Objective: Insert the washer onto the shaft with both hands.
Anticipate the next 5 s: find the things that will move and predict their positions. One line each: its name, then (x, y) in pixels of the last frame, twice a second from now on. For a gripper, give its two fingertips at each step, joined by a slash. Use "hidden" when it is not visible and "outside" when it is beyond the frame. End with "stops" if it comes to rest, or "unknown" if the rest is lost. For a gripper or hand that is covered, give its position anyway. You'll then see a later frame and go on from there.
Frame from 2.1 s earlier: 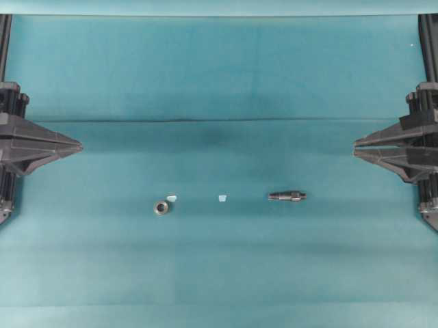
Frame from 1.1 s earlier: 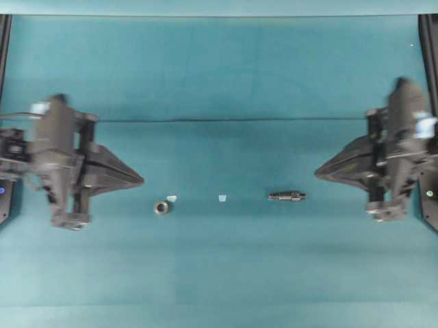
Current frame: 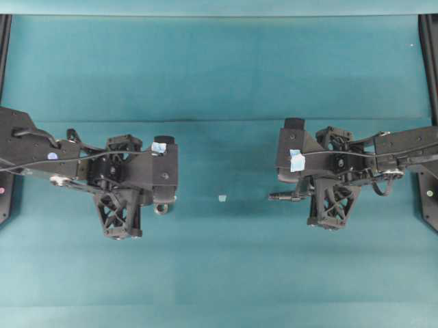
robot's left gripper: (160, 198)/(160, 199) (163, 204)/(163, 205) (166, 207)/(166, 208) (170, 206)/(170, 208) (169, 186)/(168, 226) (169, 189)/(169, 228) (169, 190)/(169, 229) (168, 190)/(168, 228) (168, 190)/(167, 228) (166, 191)/(165, 229) (166, 198)/(166, 220)
robot's right gripper: (299, 190)/(299, 190) (304, 191)/(304, 191) (302, 193)/(302, 193) (299, 198)/(299, 187) (297, 215)/(297, 170) (296, 216)/(296, 172) (295, 217)/(295, 174) (298, 218)/(298, 175) (295, 216)/(295, 174) (295, 216)/(295, 174) (297, 204)/(297, 186)

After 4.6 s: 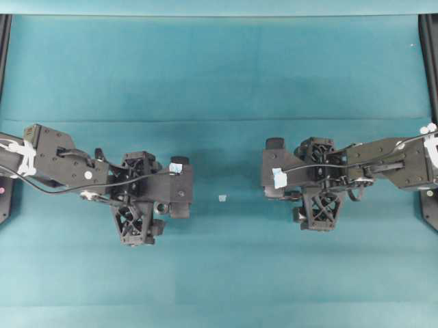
metal ring washer: (161, 208) (161, 208) (161, 208) (161, 208) (161, 208) (159, 208) hidden hidden hidden (186, 198) (193, 198)
dark metal shaft: (287, 196) (287, 196) (287, 196) (287, 196) (287, 196) (286, 193) (284, 191) (282, 191) (280, 192) stops
robot's left gripper: (166, 191)/(165, 229) (166, 201)/(166, 217) (166, 202)/(166, 217) (166, 202)/(166, 217) (166, 202)/(166, 218) (166, 202)/(166, 218) (164, 199)/(163, 215) (171, 195)/(171, 211) (179, 192)/(178, 209) (189, 189)/(189, 206) (196, 189)/(196, 206)
robot's right gripper: (295, 216)/(295, 175) (298, 203)/(298, 189) (298, 198)/(298, 193) (298, 197)/(298, 193) (298, 197)/(298, 193) (298, 197)/(298, 193) (297, 193)/(297, 189) (289, 195)/(289, 191) (286, 194)/(287, 190) (286, 196)/(286, 192) (287, 198)/(287, 194)

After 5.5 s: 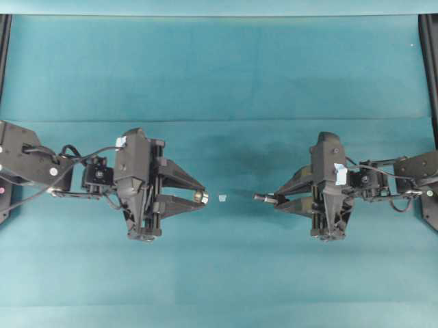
metal ring washer: (201, 197) (212, 199) (219, 198) (223, 198) (227, 201) (233, 205) (233, 206) (235, 205) (238, 204) (242, 204) (243, 205)
dark metal shaft: (271, 200) (268, 201) (262, 204) (256, 206) (256, 206) (255, 206) (255, 206) (254, 206) (251, 207) (248, 207) (246, 207)
robot's left gripper: (203, 188)/(203, 205) (213, 190)/(214, 206) (222, 188)/(222, 204) (225, 189)/(225, 206) (231, 191)/(231, 208) (235, 196)/(236, 212) (235, 197)/(236, 213) (238, 196)/(239, 213) (240, 196)/(241, 212) (245, 195)/(246, 211) (245, 197)/(246, 213)
robot's right gripper: (281, 203)/(281, 199) (276, 205)/(276, 201) (274, 209)/(273, 205) (265, 211)/(265, 207) (264, 211)/(264, 206) (264, 211)/(264, 206) (263, 210)/(263, 206) (262, 211)/(262, 207) (261, 211)/(261, 207) (257, 212)/(257, 207) (257, 212)/(257, 208)

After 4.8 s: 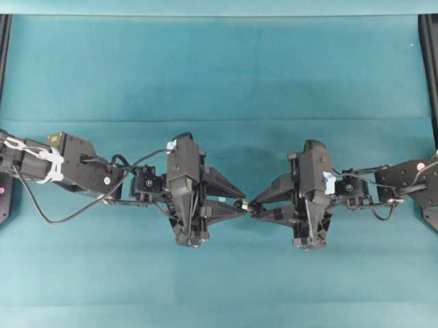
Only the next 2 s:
robot's left gripper: (245, 196)/(246, 212) (244, 199)/(245, 216) (247, 199)/(248, 216) (251, 200)/(252, 216) (250, 194)/(252, 223)

